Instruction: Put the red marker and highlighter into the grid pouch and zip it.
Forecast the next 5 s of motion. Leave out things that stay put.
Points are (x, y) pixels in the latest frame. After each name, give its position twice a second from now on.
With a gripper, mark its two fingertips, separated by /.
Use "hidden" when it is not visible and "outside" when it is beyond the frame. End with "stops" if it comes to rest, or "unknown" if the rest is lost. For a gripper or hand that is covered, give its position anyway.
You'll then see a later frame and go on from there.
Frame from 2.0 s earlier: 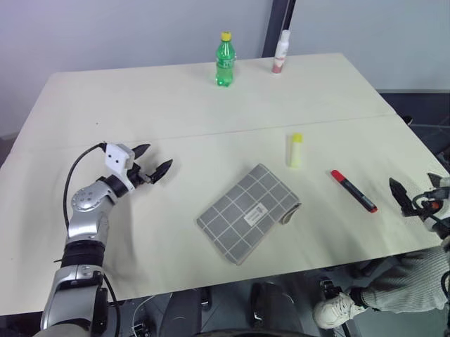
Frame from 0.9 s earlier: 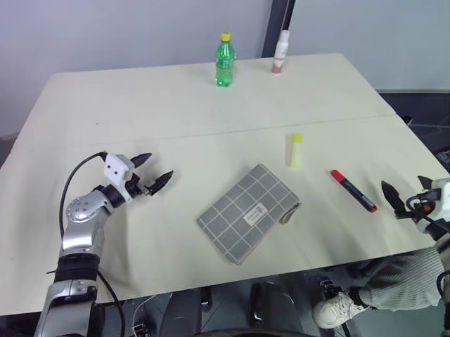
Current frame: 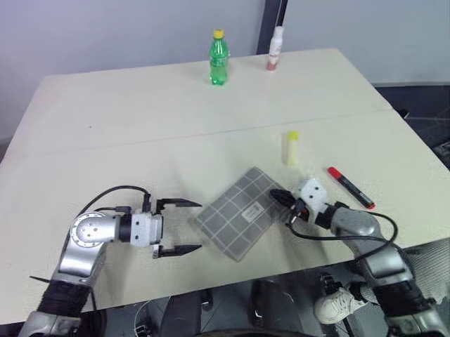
gray grid zipper pouch: (245, 213) (244, 213) (246, 209) (245, 201) (232, 193) (226, 190) (225, 190) (226, 190) (228, 190) (232, 190) (236, 190)
left gripper: (202, 206)/(202, 246) (221, 211)/(222, 249) (238, 215)/(230, 245) (236, 216)/(229, 227) (224, 211)/(217, 219) (219, 206)/(211, 216) (218, 209)/(210, 217) (218, 209)/(210, 217) (219, 209)/(210, 218) (224, 208)/(215, 217) (228, 207)/(219, 216)
right gripper: (270, 193)/(271, 190) (267, 185)/(267, 180) (268, 183)/(268, 180) (273, 185)/(274, 181) (275, 191)/(287, 179) (276, 202)/(294, 183) (271, 206)/(290, 188) (269, 197)/(273, 194) (250, 213)/(254, 209) (246, 219)/(250, 214) (242, 223)/(247, 217)

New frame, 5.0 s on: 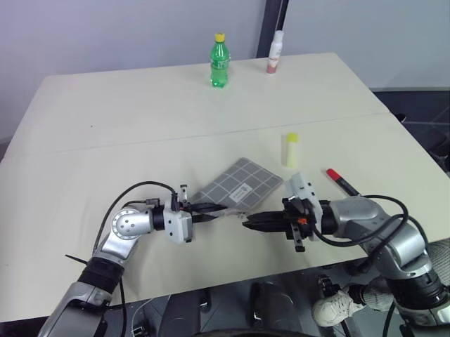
gray grid zipper pouch: (236, 190) (227, 183) (221, 173) (223, 173) (224, 173) (222, 164) (221, 151) (222, 150) (217, 152) (221, 162) (229, 175)
yellow highlighter: (291, 150) (291, 150) (291, 150) (287, 148) (283, 147) (282, 151) (270, 161) (268, 162) (277, 164) (272, 171) (264, 182)
left gripper: (228, 207)/(219, 216) (222, 200)/(214, 210) (219, 185)/(211, 196) (220, 186)/(212, 196) (221, 187)/(213, 197) (215, 176)/(211, 185) (202, 159)/(209, 164) (205, 164)/(212, 168) (197, 154)/(202, 154) (201, 164)/(206, 165) (207, 178)/(213, 181)
right gripper: (242, 223)/(247, 217) (254, 225)/(263, 194) (277, 168)/(302, 146) (279, 165)/(299, 150) (282, 163)/(296, 154) (289, 169)/(300, 161) (285, 179)/(292, 168) (283, 178)/(290, 167) (292, 181)/(300, 169) (288, 187)/(295, 175) (282, 196)/(286, 183)

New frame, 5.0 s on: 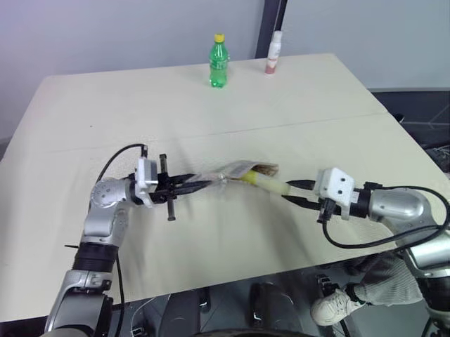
gray grid zipper pouch: (229, 175) (236, 177) (233, 173) (231, 174) (232, 177) (232, 180) (233, 179) (233, 179) (233, 179) (234, 182) (236, 185)
yellow highlighter: (264, 182) (246, 182) (233, 178) hidden hidden hidden hidden hidden hidden hidden hidden
black marker with red cap: hidden (349, 189) (349, 189) (349, 189) (349, 189) (349, 189) (331, 188) (309, 188) (295, 187) (277, 188) (247, 188)
left gripper: (207, 178)/(213, 181) (212, 185)/(215, 193) (212, 188)/(213, 196) (213, 188)/(211, 197) (212, 190)/(209, 199) (212, 191)/(208, 200) (213, 191)/(209, 200) (214, 191)/(209, 200) (215, 190)/(210, 199) (218, 195)/(210, 204) (221, 196)/(210, 204)
right gripper: (282, 196)/(286, 183) (261, 190)/(265, 176) (248, 185)/(252, 170) (258, 182)/(268, 168) (296, 182)/(316, 168) (333, 183)/(364, 168) (330, 193)/(352, 179) (310, 193)/(320, 183) (297, 194)/(302, 185) (275, 192)/(278, 183) (245, 196)/(248, 187)

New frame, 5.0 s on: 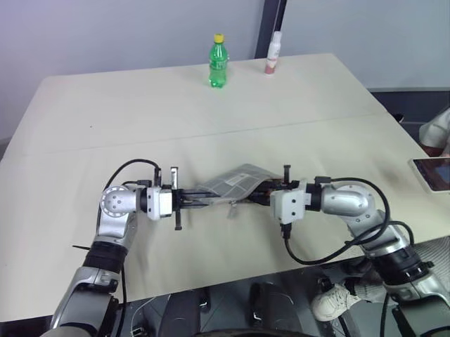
gray grid zipper pouch: (236, 185) (236, 187) (238, 183) (244, 181) (249, 179) (253, 178) (255, 180) (240, 173) (234, 168) (221, 165) (221, 165)
left gripper: (221, 196)/(210, 204) (222, 195)/(211, 204) (222, 194)/(212, 203) (229, 192)/(219, 201) (236, 190)/(226, 199) (239, 190)/(229, 199) (238, 192)/(229, 201) (230, 172)/(225, 194) (200, 152)/(214, 183) (147, 132)/(169, 152) (141, 133)/(165, 151)
right gripper: (245, 196)/(248, 187) (238, 199)/(252, 173) (261, 187)/(271, 149) (248, 196)/(261, 170) (236, 205)/(250, 191) (254, 198)/(257, 194) (303, 182)/(304, 178) (301, 183)/(318, 166) (304, 206)/(322, 183) (299, 214)/(313, 188) (293, 216)/(307, 188)

